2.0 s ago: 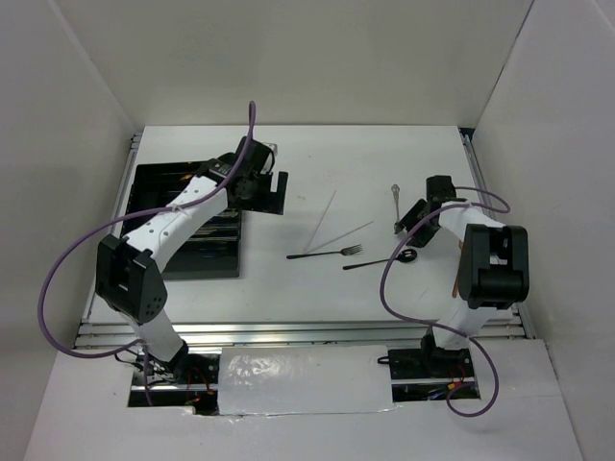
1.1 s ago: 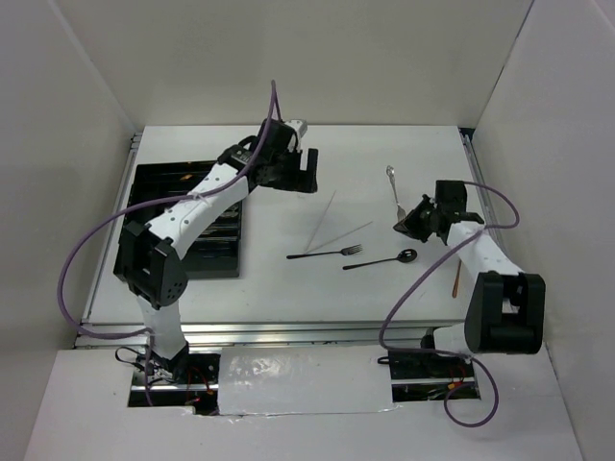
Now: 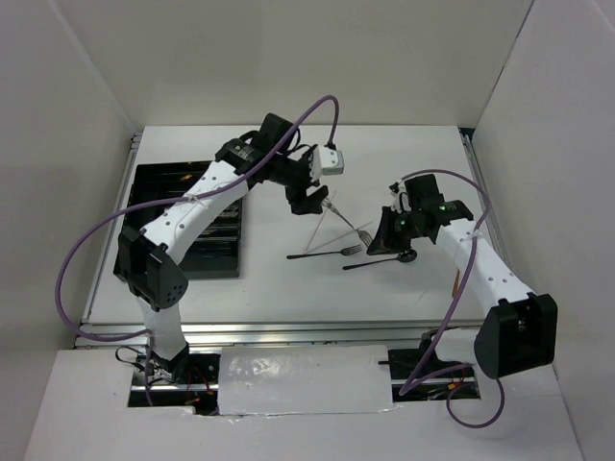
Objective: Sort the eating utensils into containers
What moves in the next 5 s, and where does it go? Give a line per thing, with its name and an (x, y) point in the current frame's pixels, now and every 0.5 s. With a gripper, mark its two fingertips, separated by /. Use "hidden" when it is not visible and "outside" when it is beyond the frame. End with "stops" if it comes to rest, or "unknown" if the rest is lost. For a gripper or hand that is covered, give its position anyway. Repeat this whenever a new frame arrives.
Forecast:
silver fork: (348, 224) (338, 235) (337, 235) (336, 235) (336, 235) (335, 235) (333, 230) (325, 212) (300, 184) (208, 195) (194, 239)
robot's left gripper: (320, 186)/(323, 212) (340, 207)/(336, 230) (335, 224)/(331, 243) (339, 221)/(337, 242) (338, 226)/(336, 242) (335, 235)/(335, 243) (337, 240)/(337, 244) (332, 220)/(332, 220) (305, 191)/(305, 191) (198, 191)/(198, 191) (191, 237)/(191, 237)
robot's right gripper: (368, 252)/(368, 252) (364, 261)/(364, 261) (363, 260)/(363, 260) (362, 259)/(362, 259) (363, 260)/(363, 260) (365, 259)/(365, 259) (370, 255)/(370, 255) (359, 243)/(382, 246) (375, 224)/(398, 231) (372, 226)/(395, 233) (369, 228)/(392, 234)

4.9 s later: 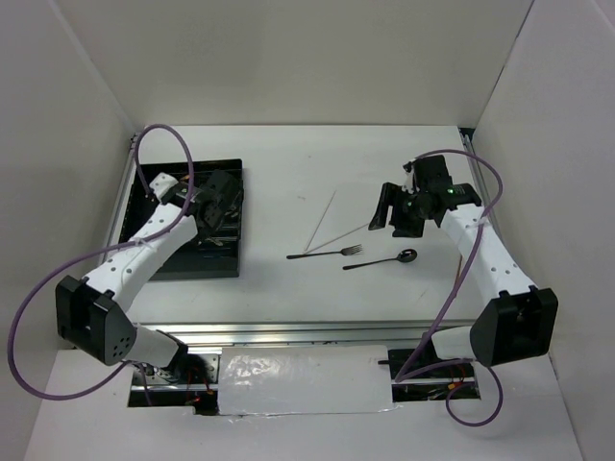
silver fork: (195, 234) (192, 250) (190, 262) (187, 264) (182, 269) stops
white chopstick: (321, 220) (321, 220) (321, 220) (321, 220) (321, 220) (321, 220) (321, 220) (320, 220) (317, 219) (314, 217) (263, 195)
robot's left gripper: (193, 230)/(193, 230) (185, 256)/(185, 256) (187, 264)/(187, 264) (185, 262)/(185, 262) (185, 262)/(191, 243) (213, 211)/(237, 201) (292, 207)/(318, 217) (310, 216)/(334, 225) (309, 225)/(322, 230) (311, 224)/(311, 224) (284, 175)/(284, 174)
robot's right gripper: (370, 227)/(393, 234) (368, 229)/(390, 236) (366, 231)/(388, 237) (365, 232)/(387, 238) (364, 232)/(387, 238) (365, 234)/(387, 240) (373, 237)/(396, 245) stops

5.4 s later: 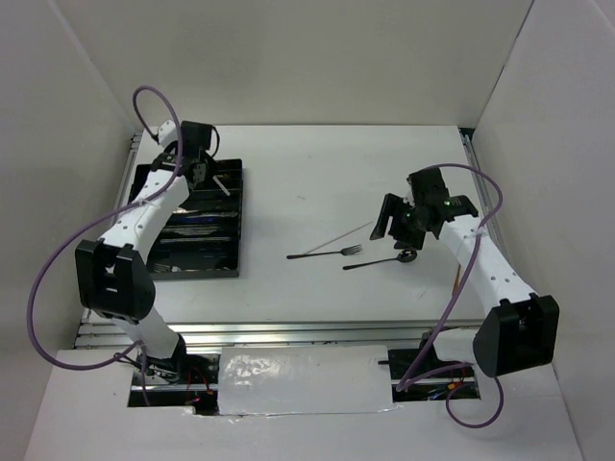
white chopstick: (208, 172) hidden hidden hidden hidden hidden (202, 191) stops
robot's left gripper: (208, 170)/(209, 170) (200, 177)/(200, 176) (212, 177)/(212, 177) (213, 179)/(213, 179) (212, 183)/(212, 183) (213, 185)/(213, 184) (210, 194)/(211, 177) (230, 158)/(243, 146) (320, 220)/(339, 229) (318, 231)/(335, 241) (318, 238)/(330, 246)
robot's right gripper: (371, 237)/(394, 245) (370, 239)/(393, 247) (370, 239)/(393, 247) (371, 240)/(394, 248) (371, 241)/(394, 249) (372, 241)/(395, 249) (372, 241)/(395, 249) (376, 235)/(399, 243) (386, 238)/(410, 248) stops

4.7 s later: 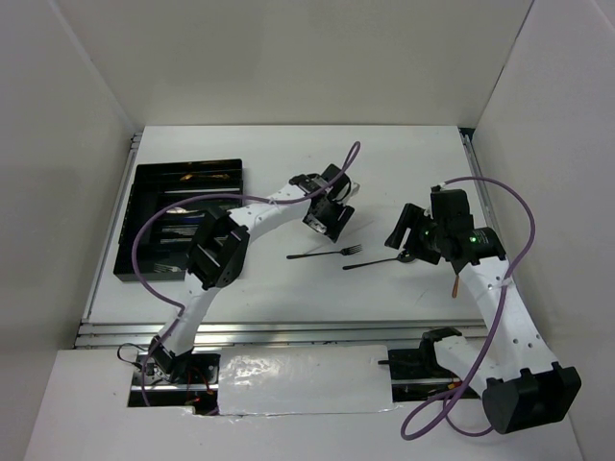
white chopstick: (339, 237) (337, 236) (319, 219) (266, 167) (214, 166) (206, 183) (202, 184) (202, 181) (202, 183) (203, 190) (203, 190)
robot's left gripper: (319, 231)/(336, 241) (319, 238)/(327, 243) (318, 232)/(319, 232) (273, 175)/(274, 175) (216, 177)/(216, 176) (209, 186)/(209, 185) (209, 185)/(209, 184) (210, 180)/(209, 179) (209, 181)/(209, 180) (209, 191)/(209, 191) (211, 197)/(211, 185)

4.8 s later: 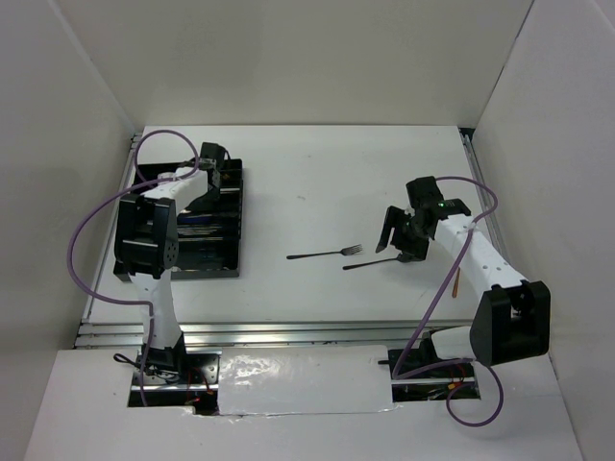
black fork: (325, 253) (325, 253) (325, 253) (325, 253) (325, 253) (325, 249) (321, 243) (299, 210) (250, 220) (190, 258) (187, 258)
robot's left gripper: (210, 195)/(210, 190) (211, 187)/(214, 176) (276, 183)/(301, 184) (307, 220)/(327, 240) (310, 236)/(322, 256) (315, 246)/(320, 253) (318, 246)/(318, 246) (292, 219)/(292, 219) (236, 214)/(236, 214) (186, 255)/(186, 255) (184, 258)/(184, 258)
robot's right gripper: (378, 250)/(401, 259) (379, 247)/(402, 256) (388, 242)/(412, 251) (387, 247)/(410, 256) (387, 248)/(410, 257) (387, 247)/(411, 258) (398, 212)/(423, 224) (395, 200)/(418, 215) (390, 206)/(414, 221) stops

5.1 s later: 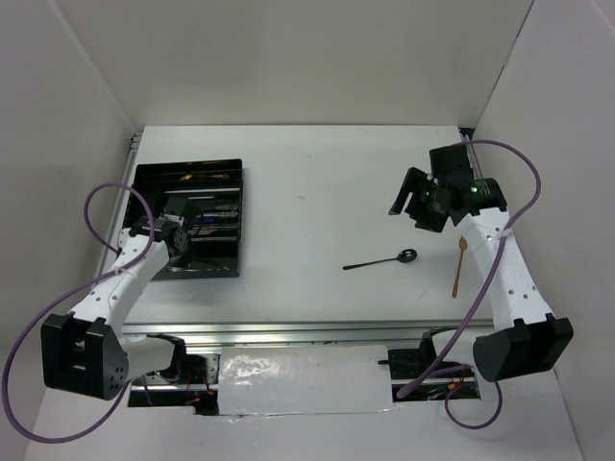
black spoon: (381, 260) (381, 260) (381, 260) (381, 260) (381, 260) (381, 260) (381, 259) (369, 243) (303, 162) (198, 139) (189, 152)
robot's left gripper: (183, 258)/(183, 258) (187, 257)/(187, 257) (187, 270)/(191, 244) (250, 196)/(277, 195) (351, 230)/(366, 245) (372, 247)/(382, 264) (374, 254)/(381, 266) (371, 252)/(371, 252) (306, 159)/(306, 159) (209, 146)/(209, 146) (187, 152)/(187, 152)
robot's right gripper: (391, 212)/(416, 224) (390, 219)/(415, 231) (390, 218)/(415, 230) (388, 229)/(412, 242) (419, 222)/(442, 239) (425, 225)/(448, 242) (431, 220)/(455, 237) (437, 222)/(461, 239) (431, 220)/(454, 236) (423, 222)/(445, 238) (417, 223)/(439, 240)

